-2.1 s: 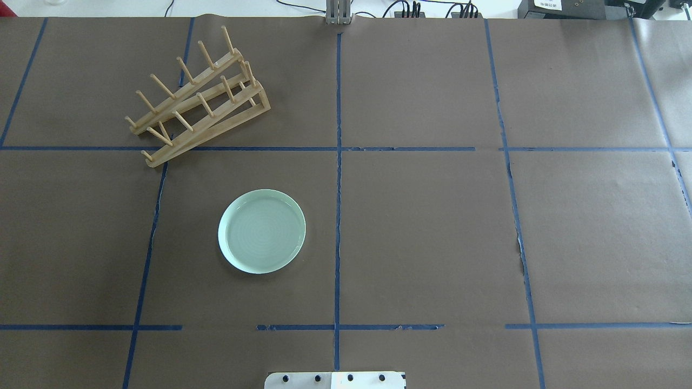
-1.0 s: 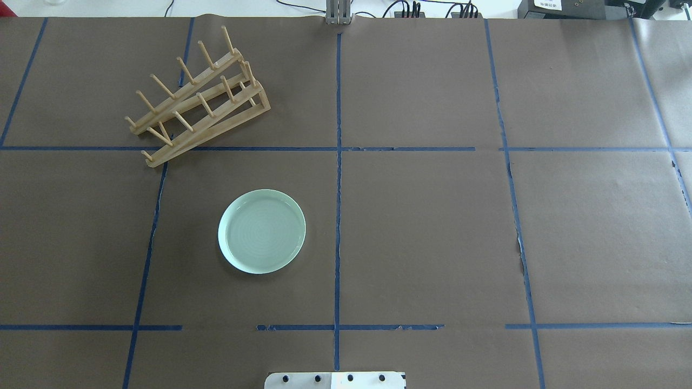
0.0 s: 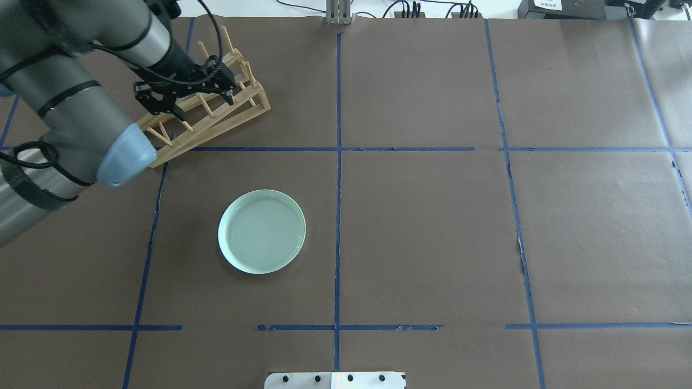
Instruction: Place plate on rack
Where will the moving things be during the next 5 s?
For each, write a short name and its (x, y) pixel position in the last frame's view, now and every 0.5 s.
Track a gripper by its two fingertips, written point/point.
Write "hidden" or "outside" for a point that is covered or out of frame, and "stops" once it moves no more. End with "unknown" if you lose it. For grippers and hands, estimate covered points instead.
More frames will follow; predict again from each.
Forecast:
pale green plate: (262, 231) (262, 231) (262, 231) (262, 231) (263, 230) (261, 230) (261, 215) (259, 160) (239, 53) (223, 8) (204, 0)
robot's left gripper: (187, 118)/(231, 104) (265, 168)/(304, 154) (283, 213)/(317, 202) (296, 224)/(315, 218) (301, 222)/(307, 220) (298, 220)/(303, 218) (301, 210)/(302, 210) (298, 137)/(299, 137) outside outside outside

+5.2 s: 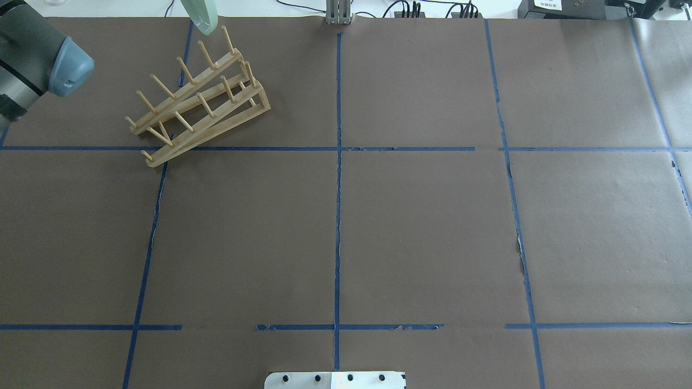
pale green plate: (196, 0) (199, 4) (213, 12) (218, 30) (221, 46) (225, 53) stops
robot's left gripper: outside outside outside outside (217, 18)/(217, 18) (217, 28)/(220, 20) (204, 35)/(215, 4) (161, 60)/(187, 34) (60, 66)/(105, 62) outside outside

